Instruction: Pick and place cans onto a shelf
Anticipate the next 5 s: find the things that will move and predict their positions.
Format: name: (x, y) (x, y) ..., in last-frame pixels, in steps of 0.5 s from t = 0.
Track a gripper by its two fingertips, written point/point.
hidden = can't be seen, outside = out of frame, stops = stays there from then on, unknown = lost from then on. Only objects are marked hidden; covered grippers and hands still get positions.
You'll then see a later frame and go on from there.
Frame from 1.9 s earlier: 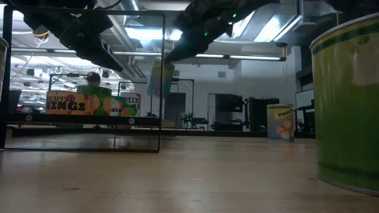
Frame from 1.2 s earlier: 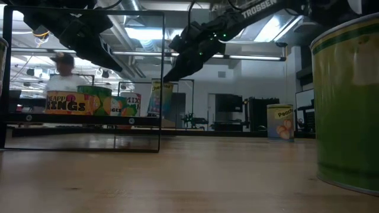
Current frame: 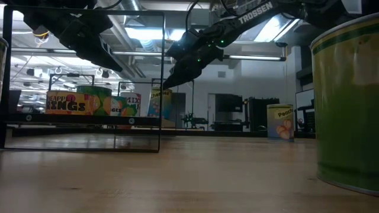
robot's left gripper: (122, 70)/(120, 68) (122, 70)/(120, 68) (121, 70)/(120, 68) (121, 70)/(120, 68) (122, 70)/(120, 68) (122, 69)/(121, 67) (137, 39)/(136, 36) (135, 8)/(132, 2) outside stops
robot's right gripper: (161, 87)/(161, 88) (161, 87)/(160, 88) (161, 87)/(159, 88) (166, 76)/(166, 77) (192, 50)/(190, 52) (234, 48)/(230, 53) (263, 56)/(260, 60) (278, 71)/(275, 73) (287, 52)/(281, 59) outside outside

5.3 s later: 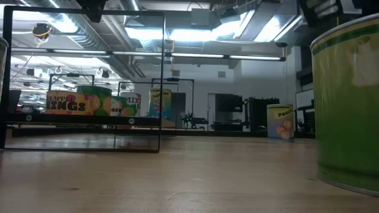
green oranges can: (362, 106) (361, 106) (360, 106) (358, 107) (356, 107) (353, 100) (325, 71) (255, 71) (213, 63) (190, 47) (172, 34)
robot's right gripper: outside outside outside outside outside outside outside (285, 27)/(285, 27) (231, 30)/(231, 30) (208, 22)/(208, 22) (187, 9)/(187, 9)

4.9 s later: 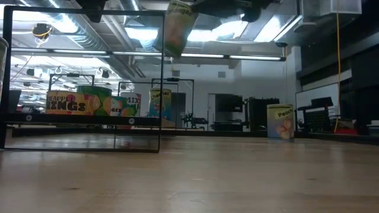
green oranges can: (176, 28) (158, 55) (157, 78) (156, 93) (156, 98) stops
robot's right gripper: (193, 8)/(193, 8) (170, 34)/(170, 34) (167, 54)/(167, 54) (165, 73)/(165, 73) (165, 79)/(165, 79) (165, 79)/(164, 79) (164, 79)/(162, 79) (165, 78)/(160, 78) (180, 64)/(175, 64) (231, 31)/(226, 34) (273, 33)/(267, 37)

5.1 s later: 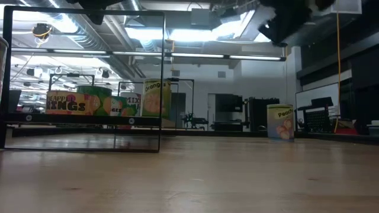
blue and yellow peaches can: (280, 122) (280, 122) (280, 122) (280, 122) (277, 122) (271, 119) (262, 110) (234, 73) (195, 56) (166, 79) (156, 87)
robot's right gripper: (278, 40)/(273, 43) (293, 85)/(289, 85) (286, 99)/(282, 98) (286, 99)/(283, 98) (284, 109)/(281, 109) (277, 109)/(277, 109) (267, 94)/(267, 94) (244, 49)/(244, 49) (204, 26)/(204, 26) (171, 49)/(171, 49) (158, 66)/(158, 66)

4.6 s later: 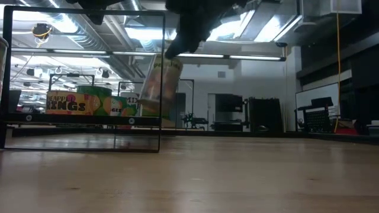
blue and yellow peaches can: (160, 83) (155, 88) (154, 92) (157, 94) (155, 94) (151, 93) (147, 93) stops
robot's right gripper: (167, 54)/(167, 54) (158, 66)/(158, 66) (158, 67)/(158, 68) (158, 65)/(158, 66) (182, 58)/(181, 59) (185, 92)/(185, 92) (170, 83)/(170, 84) (175, 87)/(175, 88) (214, 89)/(213, 90) (239, 105)/(237, 106) (268, 101)/(266, 102)

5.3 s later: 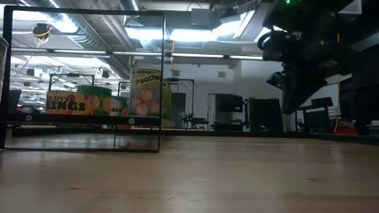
red pineapple can: (2, 74) (2, 74) (2, 74) (0, 68) hidden (28, 18) (207, 3) (218, 16) (182, 35) (142, 56) (131, 74)
robot's left gripper: outside outside outside outside outside outside outside outside (171, 18)/(171, 18) (143, 21)/(143, 21) (130, 50)/(130, 50)
robot's right gripper: (287, 113)/(285, 113) (284, 115)/(282, 116) (281, 114)/(279, 114) (279, 113)/(276, 113) stops

